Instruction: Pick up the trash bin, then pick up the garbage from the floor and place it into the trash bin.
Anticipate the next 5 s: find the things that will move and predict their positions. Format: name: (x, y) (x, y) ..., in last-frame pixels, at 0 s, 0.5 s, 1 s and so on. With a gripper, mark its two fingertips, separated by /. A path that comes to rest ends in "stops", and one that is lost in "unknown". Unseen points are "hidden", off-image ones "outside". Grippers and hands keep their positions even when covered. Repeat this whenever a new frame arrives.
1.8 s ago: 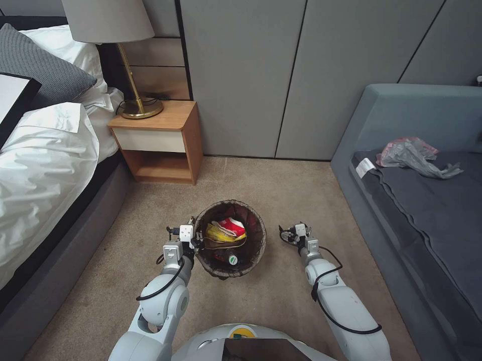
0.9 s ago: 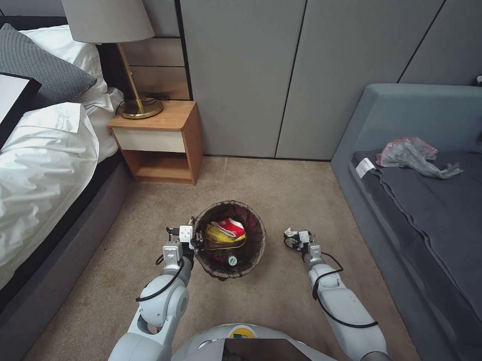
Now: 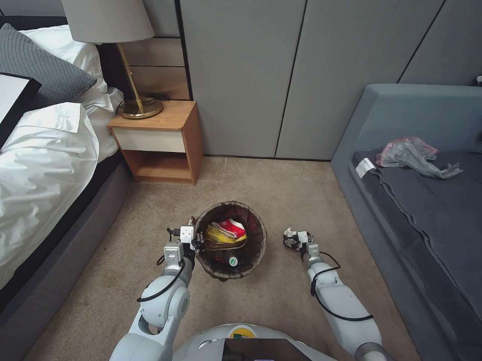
crumpled white tissue: (290, 234) (290, 234) (290, 234) (290, 230) (291, 227) (285, 211) (258, 201) (231, 222) (228, 238) (219, 250) (211, 253)
robot's right gripper: (303, 230)/(283, 233) (302, 230)/(283, 234) (298, 233)/(287, 235) (292, 227)/(289, 228) (291, 226)/(291, 226) (291, 217)/(290, 217) (258, 194)/(258, 194) (226, 234)/(226, 234) (232, 229)/(228, 236) (237, 222)/(224, 242) (241, 213)/(223, 239)

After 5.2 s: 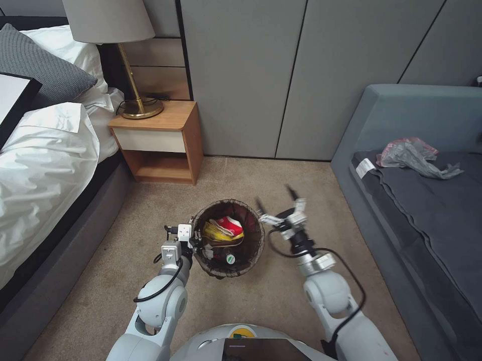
yellow and silver snack wrapper: (191, 231) hidden hidden hidden (264, 228) (266, 229) (269, 230) (272, 232) (274, 239) stops
robot's left gripper: (202, 224)/(202, 224) (198, 218)/(199, 218) (198, 218)/(198, 218) (197, 218)/(198, 218) stops
robot's right gripper: (266, 190)/(241, 207) (329, 200)/(299, 201) (327, 198)/(297, 199) (325, 197)/(296, 199) (323, 196)/(294, 198) (324, 195)/(295, 197) (324, 194)/(295, 196) (323, 194)/(295, 196) (323, 193)/(294, 196) (321, 190)/(291, 193) (303, 208)/(279, 205)

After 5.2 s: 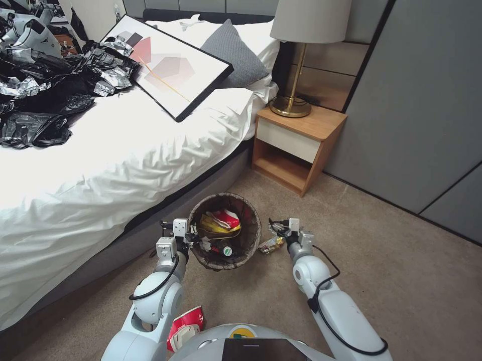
yellow and silver snack wrapper: (274, 241) (274, 241) (274, 241) (274, 241) (274, 241) (276, 241) (277, 240) (278, 233) (280, 174) (249, 195) (239, 210)
robot's right gripper: (290, 220)/(268, 218) (282, 231)/(261, 228) (283, 233)/(263, 230) (288, 235)/(267, 232) (285, 243)/(266, 240) (281, 241)/(269, 240) (277, 239)/(276, 239) (277, 236)/(277, 236) (285, 198)/(285, 198) (240, 181)/(240, 181) (233, 207)/(233, 207)

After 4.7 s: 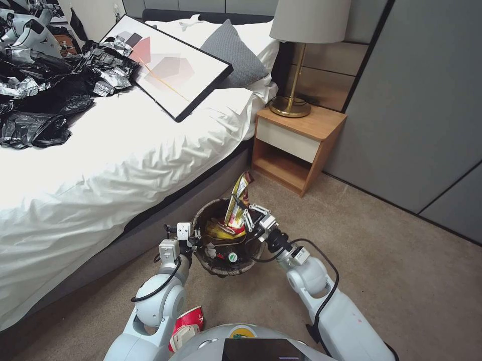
yellow and silver snack wrapper: (239, 202) (239, 214) (241, 234) (243, 241) stops
crushed red paper cup: (185, 329) (185, 329) (185, 329) (185, 329) (185, 329) (185, 329) (190, 325) (204, 320) (224, 315) (245, 311) (252, 297)
robot's right gripper: (235, 193)/(234, 194) (234, 209)/(234, 210) (237, 208)/(225, 220) (246, 196)/(222, 219) (291, 163)/(257, 176) (339, 206)/(308, 205) (337, 197)/(306, 196) (334, 194)/(303, 194) (331, 192)/(300, 193) (326, 191)/(296, 192) (324, 191)/(294, 193)

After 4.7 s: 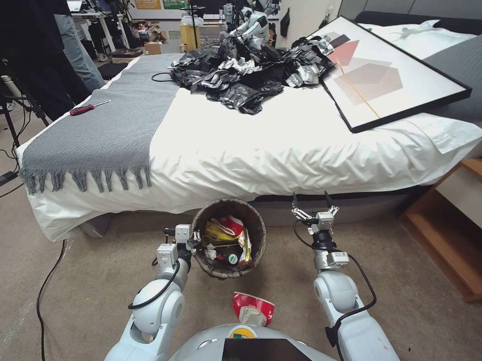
round trash bin with dark liner: (228, 238) (227, 237) (225, 235) (217, 226) (215, 223) (216, 225) stops
crumpled white tissue: (210, 252) (209, 250) (207, 248) (201, 241) (200, 238) (201, 240) stops
yellow and silver snack wrapper: (245, 246) (243, 244) (241, 243) (234, 233) (232, 229) (234, 232) stops
crushed red paper cup: (253, 310) (252, 288) (250, 267) (250, 267) (250, 267) (250, 267) (250, 267) (250, 267) (251, 265) (256, 256) (278, 211)
robot's left gripper: (200, 223)/(200, 223) (198, 221)/(199, 221) (195, 220)/(196, 220) (187, 212)/(188, 212) (185, 210)/(186, 210) (187, 212)/(187, 212) stops
robot's right gripper: (325, 191)/(295, 193) (324, 192)/(294, 193) (321, 191)/(291, 195) (288, 207)/(269, 222) (268, 229)/(258, 251) (261, 257)/(256, 282) (255, 263)/(250, 288) (252, 263)/(247, 278) (249, 269)/(248, 271) (251, 264)/(251, 265) (261, 240)/(260, 240)

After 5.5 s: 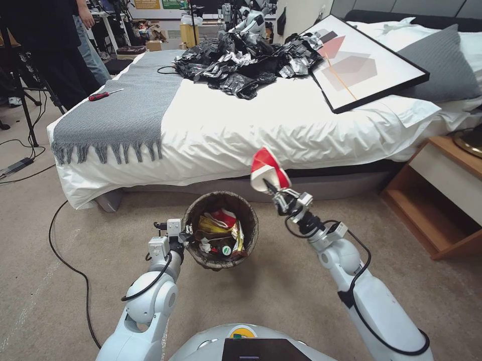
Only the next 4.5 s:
crushed red paper cup: (269, 171) (225, 204) (228, 213) (221, 228) (215, 235) (215, 235) (215, 234) (212, 233) (209, 232) (208, 229)
robot's right gripper: (264, 179)/(263, 180) (222, 215)/(221, 216) (223, 222)/(222, 224) (227, 216)/(218, 230) (231, 211)/(215, 237) (308, 191)/(277, 196) (311, 194)/(281, 199) stops

